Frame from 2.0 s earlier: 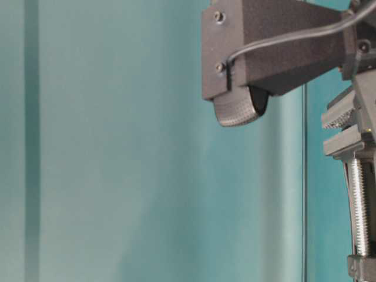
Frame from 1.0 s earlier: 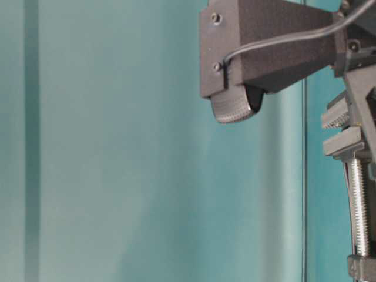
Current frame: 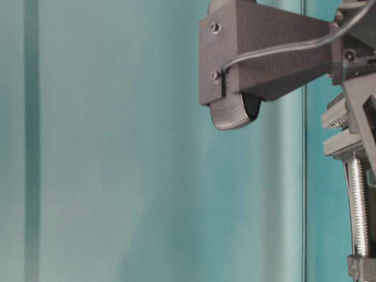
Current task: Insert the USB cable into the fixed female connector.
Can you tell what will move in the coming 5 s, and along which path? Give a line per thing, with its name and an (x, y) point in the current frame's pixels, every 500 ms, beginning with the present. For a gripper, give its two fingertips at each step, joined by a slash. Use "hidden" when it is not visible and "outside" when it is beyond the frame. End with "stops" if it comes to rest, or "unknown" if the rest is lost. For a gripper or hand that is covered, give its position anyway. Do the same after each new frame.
right gripper: outside outside (374, 119)/(374, 107) (374, 119)/(374, 107) (374, 119)/(374, 107) (374, 119)/(374, 108) (373, 120)/(373, 108) (372, 120)/(372, 109) (371, 121)/(371, 108) (371, 125)/(371, 105) (372, 129)/(372, 101)

